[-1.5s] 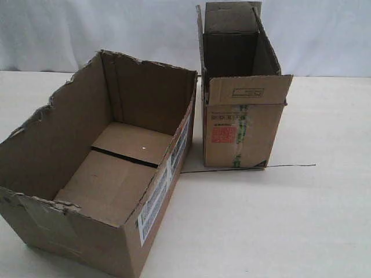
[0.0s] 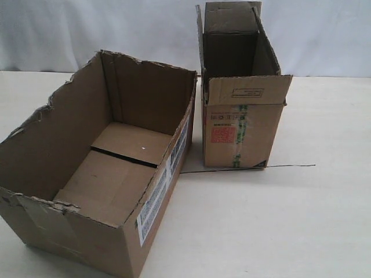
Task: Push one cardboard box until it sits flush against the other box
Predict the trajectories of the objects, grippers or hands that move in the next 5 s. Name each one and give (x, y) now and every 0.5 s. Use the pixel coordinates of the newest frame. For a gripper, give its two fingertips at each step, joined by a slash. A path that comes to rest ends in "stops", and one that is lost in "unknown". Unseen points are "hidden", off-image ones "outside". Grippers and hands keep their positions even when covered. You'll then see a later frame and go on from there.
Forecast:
wide open cardboard box with torn edges: (103, 164) (104, 165) (106, 166) (107, 167) (107, 167) (112, 158) (127, 135) (141, 112) (146, 99) (144, 96) (143, 94)
black robot gripper: outside outside outside (19, 156)/(7, 166) (113, 227)/(84, 234) (167, 257)/(131, 261) (163, 225)/(132, 226) (158, 192)/(134, 190) (156, 172)/(137, 171) (153, 160)/(141, 165) outside

